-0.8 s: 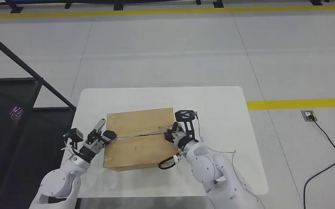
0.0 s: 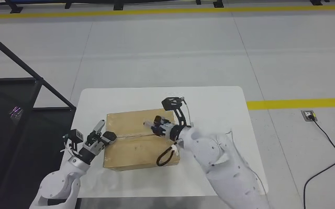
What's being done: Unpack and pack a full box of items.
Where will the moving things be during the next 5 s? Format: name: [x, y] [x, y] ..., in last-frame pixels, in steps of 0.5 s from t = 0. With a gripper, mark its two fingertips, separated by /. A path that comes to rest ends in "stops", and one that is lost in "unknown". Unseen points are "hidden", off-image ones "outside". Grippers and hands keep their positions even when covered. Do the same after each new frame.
gray utility knife: [151, 126] [142, 130] [138, 131] [135, 132] [138, 135] [147, 134] [160, 132] [169, 132] [173, 133] [173, 134] [170, 134]
robot's left gripper: [113, 135]/[102, 121] [114, 134]/[103, 120] [114, 133]/[102, 119] [114, 134]/[103, 119] [113, 134]/[102, 119] [115, 134]/[104, 120] [115, 134]/[104, 120] [114, 134]/[104, 120] [107, 136]/[95, 122] [104, 138]/[90, 123] [110, 139]/[98, 124]
robot's right gripper: [142, 124]/[156, 121] [135, 128]/[135, 128] [134, 130]/[135, 130] [128, 134]/[128, 134] [131, 136]/[131, 136] [142, 135]/[142, 135] [155, 131]/[155, 131] [165, 132]/[166, 132] [169, 132]/[169, 132] [169, 133]/[169, 133] [166, 135]/[166, 135]

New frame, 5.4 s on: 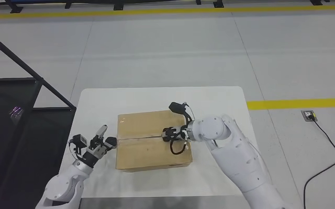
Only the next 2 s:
brown cardboard box: [153, 141] [160, 142] stops
gray utility knife: [165, 135] [152, 135] [145, 134] [147, 124] [148, 122]
robot's left gripper: [116, 140]/[105, 125] [122, 140]/[113, 126] [118, 138]/[107, 123] [107, 137]/[90, 123] [104, 139]/[87, 125]
robot's right gripper: [161, 135]/[161, 135] [145, 137]/[145, 137] [139, 136]/[139, 136] [143, 119]/[143, 119] [139, 121]/[154, 117]

